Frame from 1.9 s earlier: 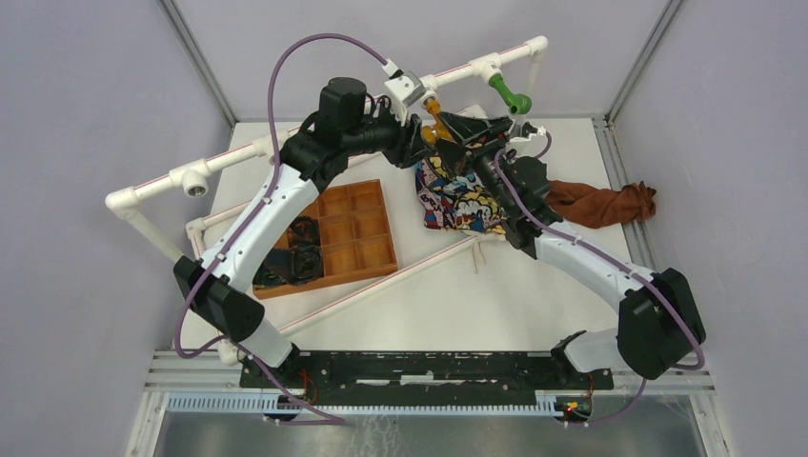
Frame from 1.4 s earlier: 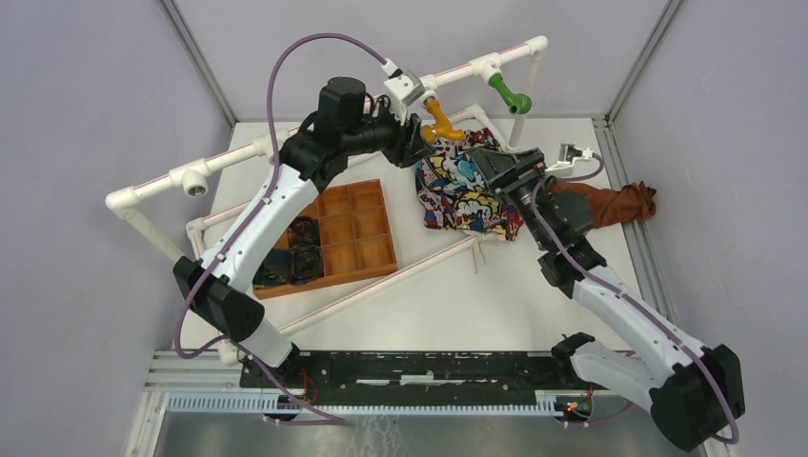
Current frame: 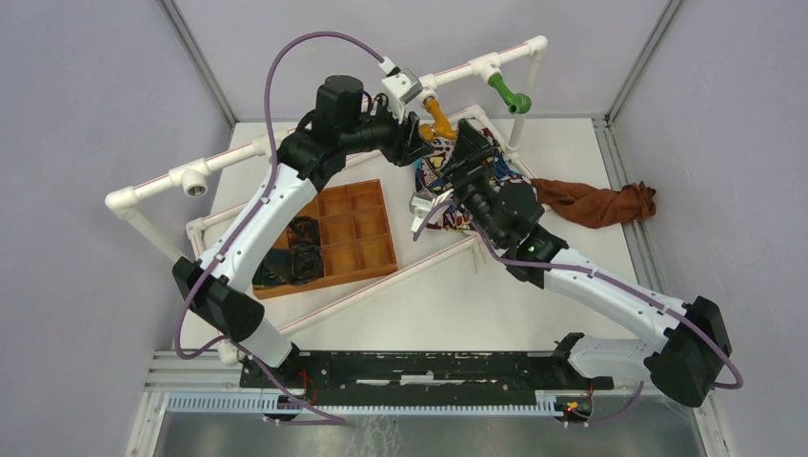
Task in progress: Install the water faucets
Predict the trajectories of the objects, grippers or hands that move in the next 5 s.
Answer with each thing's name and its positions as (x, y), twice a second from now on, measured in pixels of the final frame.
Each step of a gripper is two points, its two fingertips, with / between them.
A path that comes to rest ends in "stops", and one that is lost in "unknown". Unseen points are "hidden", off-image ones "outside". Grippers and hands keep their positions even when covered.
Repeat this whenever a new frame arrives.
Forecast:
orange faucet: (439, 124) (437, 123) (435, 122) (433, 119) (434, 115) (438, 112) (444, 110) (446, 107) (449, 109) (451, 115) (454, 130)
robot's left gripper: (420, 134)/(431, 146) (420, 134)/(431, 145) (420, 133)/(430, 144) (401, 122)/(427, 146) (385, 120)/(413, 147) (370, 126)/(397, 161) (368, 131)/(394, 164) (367, 130)/(394, 163) (365, 128)/(393, 161) stops
robot's right gripper: (457, 145)/(458, 121) (448, 129)/(448, 117) (445, 128)/(445, 122) (441, 124)/(443, 118) (439, 124)/(444, 117) (437, 122)/(444, 116) (439, 122)/(446, 119) (438, 119)/(444, 118) (439, 119)/(443, 121) (440, 128)/(442, 131) (452, 140)/(456, 141)

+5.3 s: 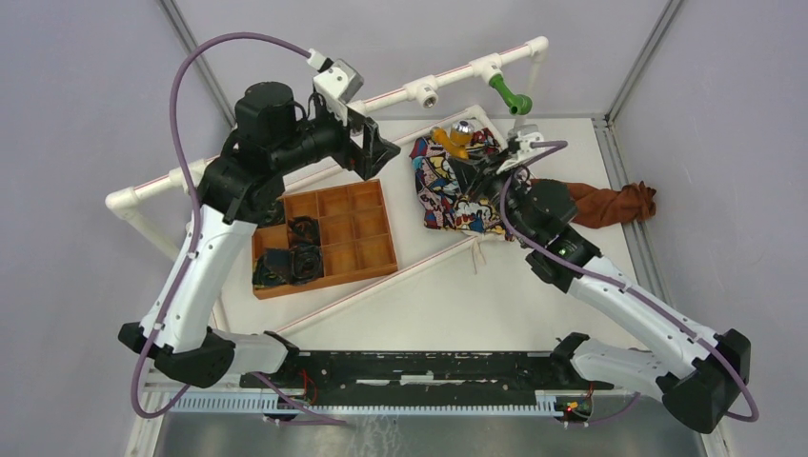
orange faucet: (454, 141) (439, 170) (437, 179) (436, 187) (436, 188) (435, 188) (435, 187) (434, 187) (434, 187) (439, 181) (449, 165)
robot's left gripper: (367, 120)/(398, 146) (398, 142)/(421, 166) (418, 161)/(442, 185) (420, 163)/(437, 176) (425, 165)/(438, 175) (426, 164)/(438, 174) (426, 165)/(439, 175) (426, 165)/(439, 175) (426, 164)/(439, 174) (423, 164)/(440, 177) (401, 131)/(439, 152)
robot's right gripper: (451, 157)/(458, 154) (440, 182)/(446, 175) (435, 192)/(440, 185) (432, 194)/(437, 188) (432, 195)/(437, 189) (431, 200)/(447, 178) (415, 195)/(442, 162) (417, 188)/(435, 166) (418, 184)/(427, 173) (418, 186)/(426, 177) (442, 172)/(452, 164)

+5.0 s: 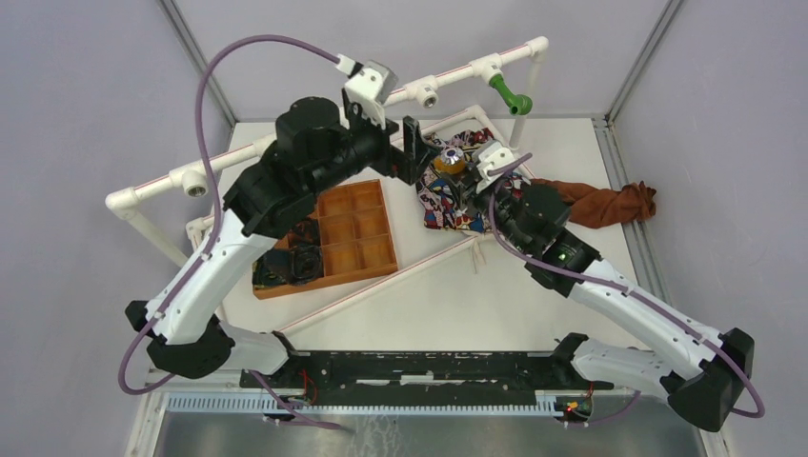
orange faucet: (449, 164) (446, 157) (443, 149) (438, 138) (433, 127) (430, 123) (429, 121) stops
robot's left gripper: (399, 125)/(437, 145) (381, 66)/(421, 72) (399, 77)/(433, 83) (401, 78)/(433, 84) (399, 80)/(431, 86) (394, 82)/(425, 86) stops
robot's right gripper: (444, 170)/(454, 163) (456, 144)/(466, 136) (442, 150)/(448, 143) (433, 144)/(438, 137) (434, 123)/(438, 116) (435, 125)/(438, 117) (431, 121)/(434, 112) (427, 118)/(431, 109) stops

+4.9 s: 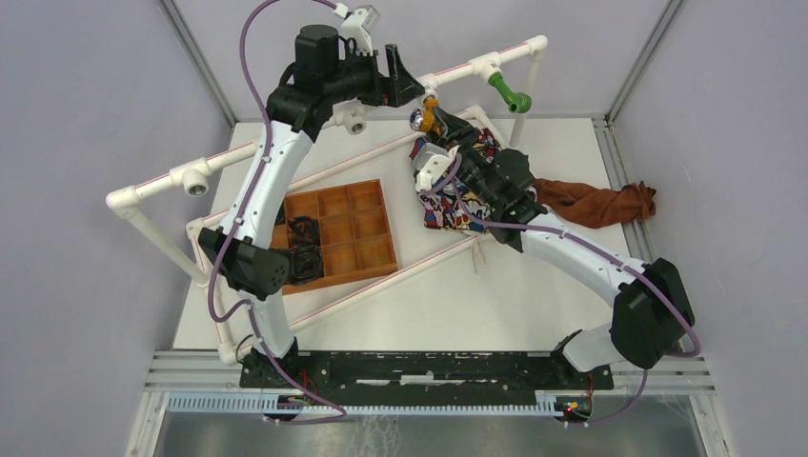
orange faucet: (428, 116) (432, 114) (436, 110) (440, 109) (443, 109) (447, 109) (446, 106) (447, 103) (451, 107) (469, 147) (476, 178)
robot's left gripper: (397, 86)/(424, 89) (396, 86)/(423, 89) (396, 86)/(423, 89) (396, 86)/(423, 90) (395, 86)/(423, 89) (396, 87)/(423, 90) (395, 85)/(422, 89) (395, 85)/(422, 89) (396, 87)/(423, 91) (383, 76)/(412, 83) (439, 136)/(468, 158)
robot's right gripper: (428, 116)/(434, 107) (429, 112)/(437, 103) (430, 108)/(439, 100) (432, 109)/(442, 101) (432, 106)/(442, 99) (439, 109)/(448, 104) (436, 108)/(446, 105) (434, 100)/(444, 99) (440, 105)/(449, 105) (460, 147)/(470, 141) (457, 173)/(466, 163)

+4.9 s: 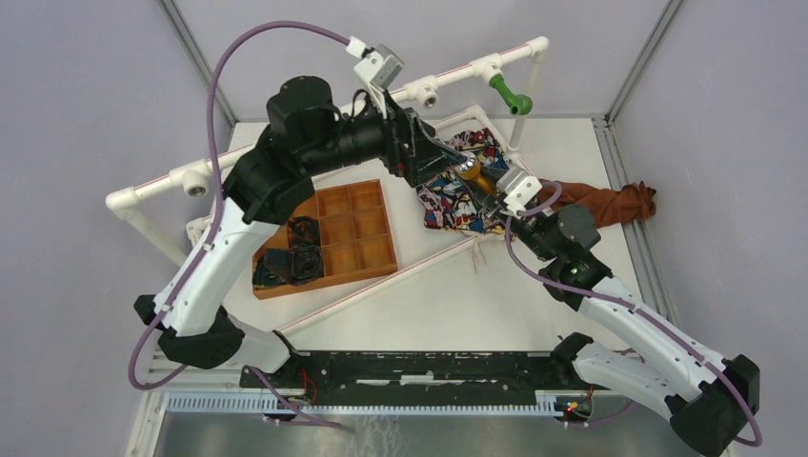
orange faucet: (476, 177) (476, 188) (476, 188) (475, 190) (471, 187) (464, 180) (457, 173) (451, 167) (444, 160) (437, 153) (431, 147)
robot's left gripper: (435, 129)/(461, 153) (445, 159)/(478, 176) (462, 169)/(472, 174) (461, 170)/(474, 176) (461, 166)/(474, 173) (459, 167)/(472, 174) (459, 167)/(472, 173) (443, 135)/(476, 153) (383, 82)/(421, 89) (391, 80)/(425, 83) (398, 84)/(429, 86)
robot's right gripper: (458, 170)/(467, 161) (454, 177)/(463, 168) (453, 178)/(462, 169) (447, 190)/(479, 158) (454, 194)/(485, 159) (448, 183)/(464, 164) (453, 178)/(461, 169) (460, 177)/(468, 168) (462, 155)/(471, 146) (450, 138)/(458, 129) (429, 140)/(433, 132)

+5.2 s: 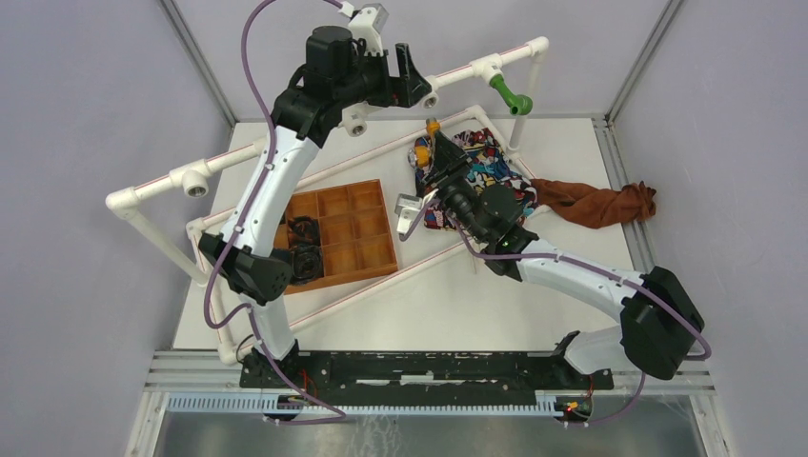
orange faucet: (428, 144) (428, 142) (428, 140) (427, 138) (427, 135) (427, 133) (427, 131) (426, 129) stops
robot's right gripper: (432, 138)/(434, 132) (435, 128)/(437, 122) (431, 125)/(432, 118) stops

